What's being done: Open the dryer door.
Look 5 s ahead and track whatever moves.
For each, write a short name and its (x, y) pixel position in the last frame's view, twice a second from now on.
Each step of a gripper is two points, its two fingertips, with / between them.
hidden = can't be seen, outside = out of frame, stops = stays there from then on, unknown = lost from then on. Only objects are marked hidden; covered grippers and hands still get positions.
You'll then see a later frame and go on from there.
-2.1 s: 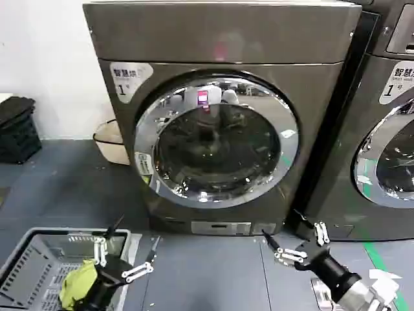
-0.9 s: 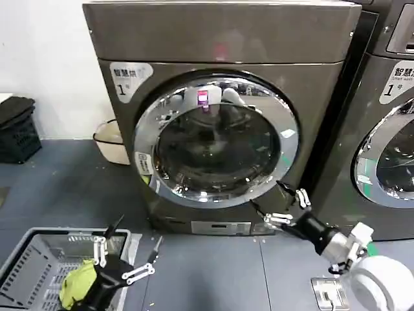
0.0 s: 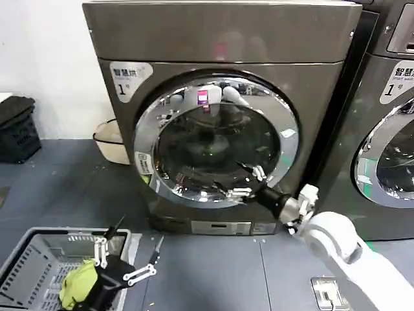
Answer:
round chrome-rimmed glass dryer door: (216, 143) (216, 143) (216, 143) (216, 143) (216, 143) (216, 143) (216, 143) (216, 143) (215, 147) (214, 154) (216, 163)
left gripper: (125, 215)/(164, 236) (126, 215)/(164, 236) (125, 215)/(164, 236) (125, 216)/(164, 237) (125, 215)/(164, 237) (125, 215)/(164, 237) (126, 215)/(164, 237) (126, 216)/(164, 237) (124, 214)/(163, 236) (110, 213)/(149, 232) (91, 198)/(130, 215)
right gripper: (213, 181)/(235, 161) (191, 177)/(214, 157) (173, 176)/(196, 155) (160, 176)/(182, 154) (151, 176)/(172, 154) (142, 176)/(161, 154) (132, 174)/(154, 152) (126, 178)/(149, 155) (126, 191)/(148, 167) (134, 216)/(152, 186) (142, 239)/(159, 201)

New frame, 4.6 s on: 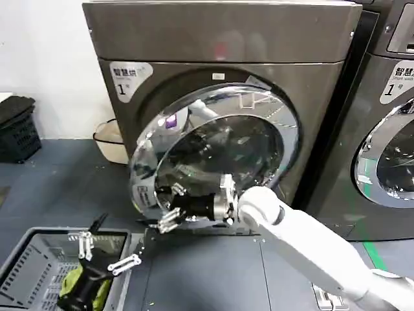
round chrome-rimmed glass dryer door: (214, 156) (217, 165) (220, 173) (224, 179) (227, 184) (234, 194) (249, 205) (288, 212) (336, 212) (369, 204) (372, 189)
left gripper: (107, 213)/(146, 231) (87, 194)/(126, 211) (80, 175)/(117, 193) (123, 163)/(149, 190) (168, 167)/(174, 211) (197, 169)/(206, 211) (225, 171)/(235, 215) (254, 172)/(265, 216) (283, 172)/(295, 213) (309, 175)/(325, 214) (313, 176)/(327, 214)
right gripper: (136, 221)/(153, 190) (144, 244)/(161, 204) (157, 261)/(173, 214) (198, 251)/(212, 209) (265, 224)/(289, 194) outside outside outside outside outside outside

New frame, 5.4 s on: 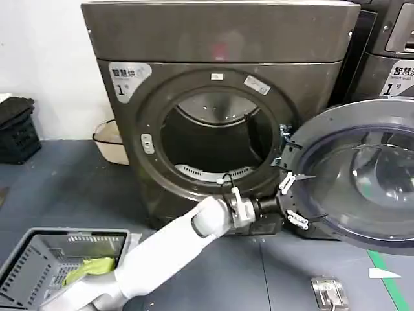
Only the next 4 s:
left gripper: (316, 176)/(328, 214) (271, 178)/(284, 218) (219, 186)/(229, 221) (159, 201)/(157, 223) (98, 216)/(84, 225) (97, 226)/(77, 239) (96, 237)/(69, 253) (95, 243)/(64, 262) (94, 243)/(64, 262)

